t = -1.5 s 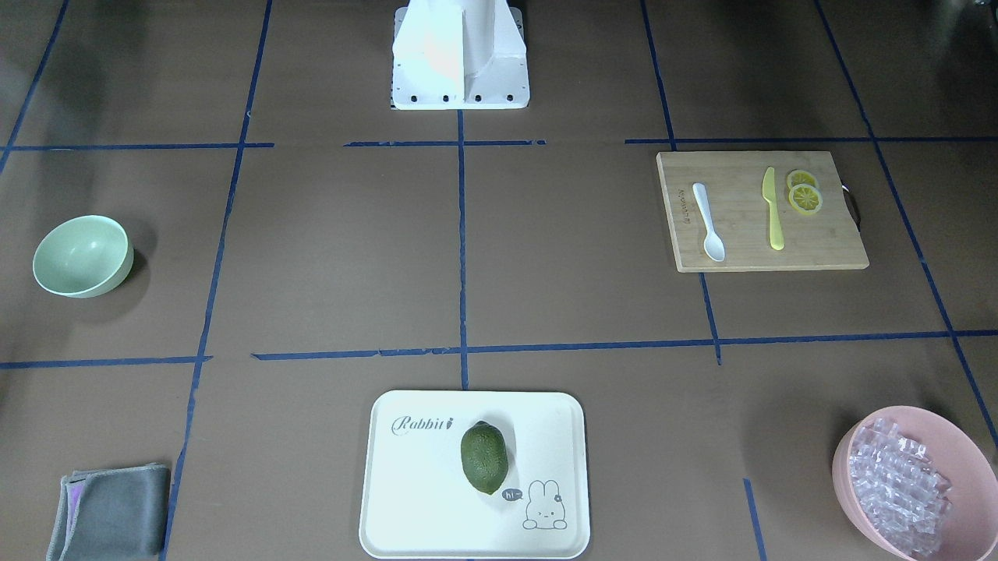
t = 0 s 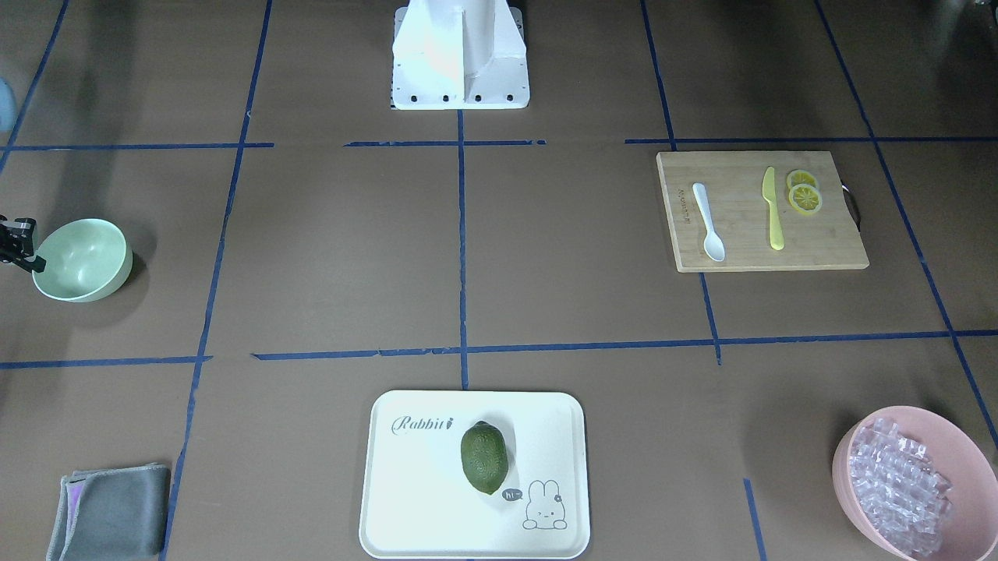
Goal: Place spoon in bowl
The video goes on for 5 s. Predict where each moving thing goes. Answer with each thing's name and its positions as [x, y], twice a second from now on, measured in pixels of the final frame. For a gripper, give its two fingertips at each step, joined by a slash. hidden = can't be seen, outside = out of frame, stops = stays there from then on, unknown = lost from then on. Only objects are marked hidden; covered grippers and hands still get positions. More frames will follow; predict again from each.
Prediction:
mint green bowl: [83, 260] [137, 273] [193, 284] [282, 268] [372, 251] [461, 234] [468, 237] stops
robot's left gripper: outside/[995, 163] outside/[995, 162] outside/[995, 162] outside/[995, 163] outside/[995, 163] outside/[995, 163] outside/[995, 163] outside/[995, 163] outside/[994, 163] outside/[988, 167] outside/[992, 183]
robot's right gripper: [42, 265]/[39, 266] [58, 269]/[55, 270] [155, 289]/[153, 289] [285, 280]/[283, 281] [383, 245]/[381, 245] [422, 226]/[420, 226] [435, 231]/[432, 230] [440, 232]/[424, 231] [412, 251]/[357, 245] [286, 275]/[219, 276] [61, 272]/outside

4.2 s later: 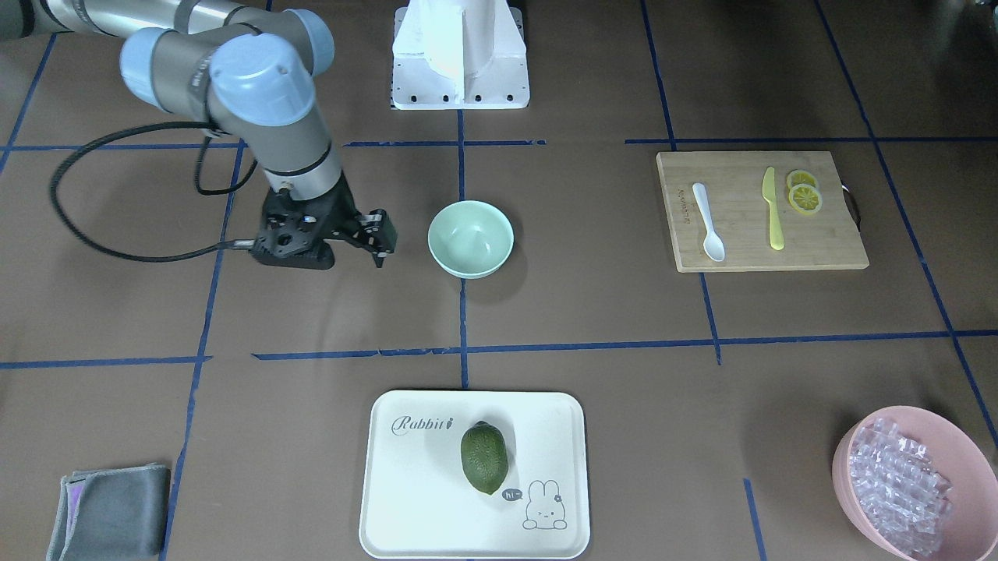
robot's left gripper: outside/[992, 163] outside/[989, 172] outside/[991, 189] outside/[981, 196] [918, 203]/[862, 188] [816, 211]/[761, 207] [761, 224]/[711, 224] [737, 223]/[688, 221] [725, 220]/[677, 218] [724, 221]/[677, 218] [716, 222]/[683, 221]
robot's right gripper: [380, 259]/[321, 255] [205, 277]/[133, 284] outside outside outside stops

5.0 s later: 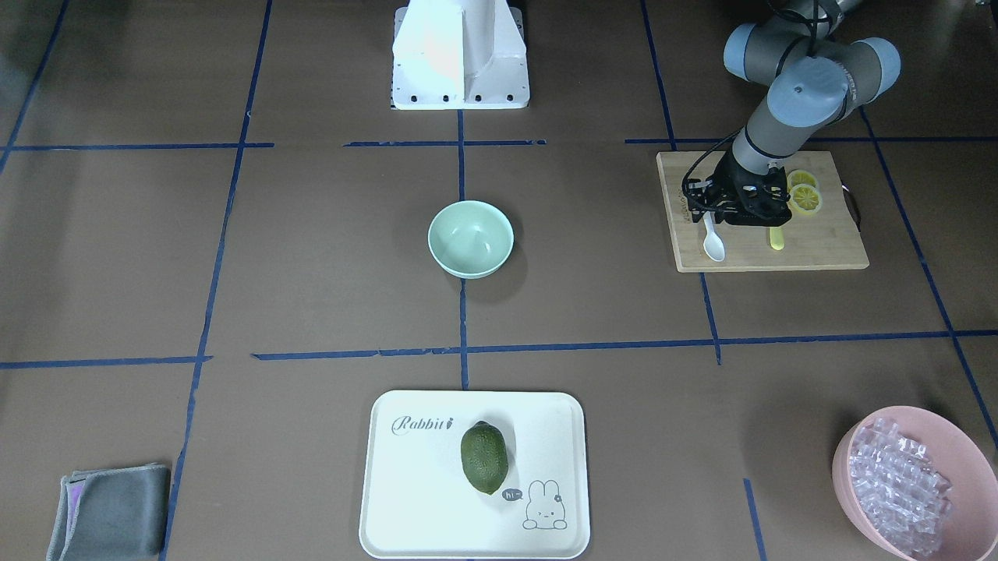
white plastic spoon: [709, 223] [704, 223] [673, 219] [589, 208] [543, 209] [516, 216] [490, 223] [479, 226] stops
robot's left gripper: [715, 223]/[684, 221] [703, 223]/[695, 223] [681, 224]/[672, 222] [592, 214]/[583, 210] [521, 200]/[512, 195] [481, 222]/[472, 218] [494, 229]/[453, 209] [540, 246]/[490, 225] [679, 263]/[626, 242] [850, 251]/[789, 244] outside/[946, 212]

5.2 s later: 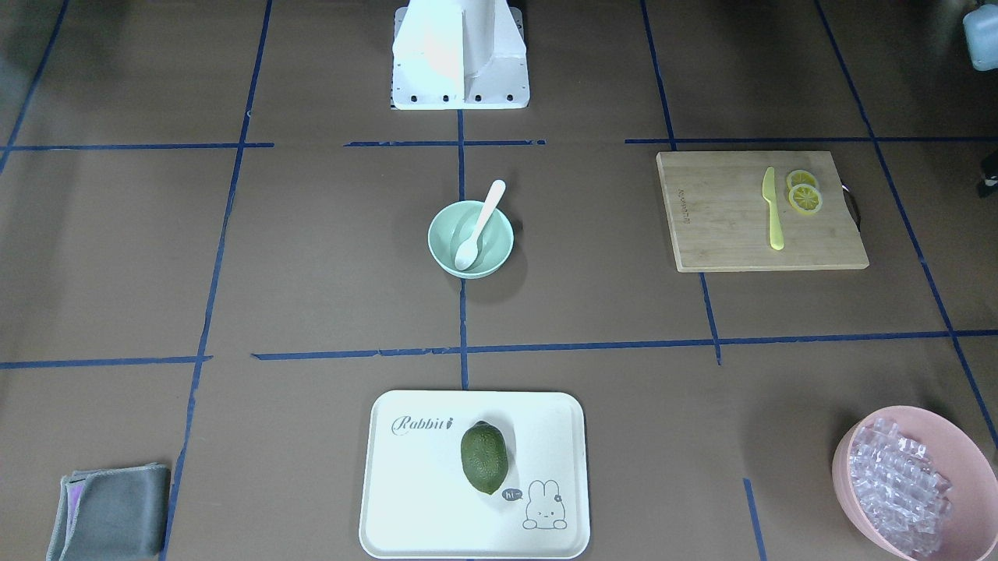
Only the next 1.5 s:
robot's left gripper: outside/[973, 195] outside stops

